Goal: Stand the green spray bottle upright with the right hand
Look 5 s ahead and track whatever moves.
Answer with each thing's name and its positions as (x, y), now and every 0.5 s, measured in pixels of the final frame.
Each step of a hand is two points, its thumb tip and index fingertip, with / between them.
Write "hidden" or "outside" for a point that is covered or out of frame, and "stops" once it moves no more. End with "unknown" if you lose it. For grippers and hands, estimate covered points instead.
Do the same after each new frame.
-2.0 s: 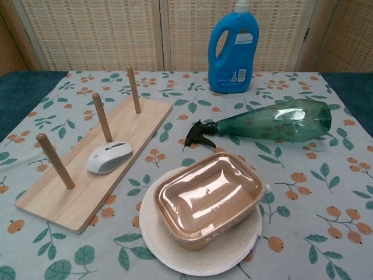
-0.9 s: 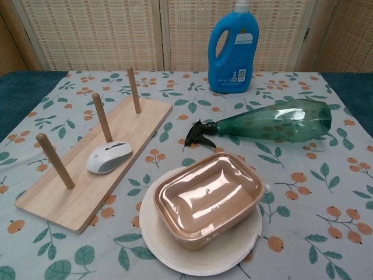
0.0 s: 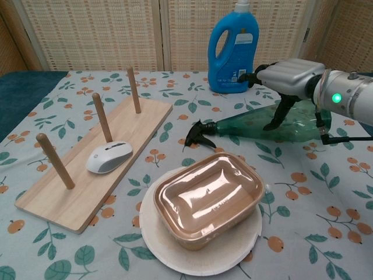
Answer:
green spray bottle: (269, 123) (266, 119) (266, 119) (268, 120) (271, 121) (268, 108) (275, 78) (303, 58) (313, 63) (303, 77) (296, 87)
right hand: (265, 128)/(238, 80) (240, 132)/(220, 88) (233, 132)/(220, 96) (229, 136)/(225, 112) (228, 131)/(230, 112) (223, 110)/(228, 90) (236, 60)/(244, 39) (280, 16)/(287, 0) (304, 19)/(304, 5) (299, 37)/(291, 19) (288, 51)/(278, 33)

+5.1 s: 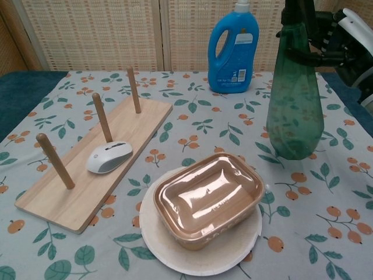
green spray bottle: (295, 89) (293, 100) (293, 104) (299, 105) (306, 106) (317, 107) (324, 109) (326, 109) (326, 110) (325, 109) (325, 107)
right hand: (286, 52)/(277, 35) (279, 68)/(272, 53) (276, 77)/(269, 59) (287, 79)/(280, 60) (297, 81)/(289, 60) (316, 83)/(305, 60) (326, 85)/(314, 60) (327, 86)/(316, 61) (327, 88)/(315, 62) (326, 89)/(314, 58) (328, 89)/(315, 49)

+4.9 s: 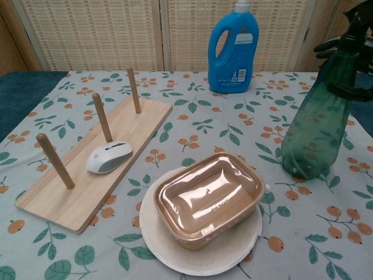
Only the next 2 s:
right hand: (328, 87)/(315, 50) (328, 101)/(317, 42) (333, 120)/(319, 51) outside outside

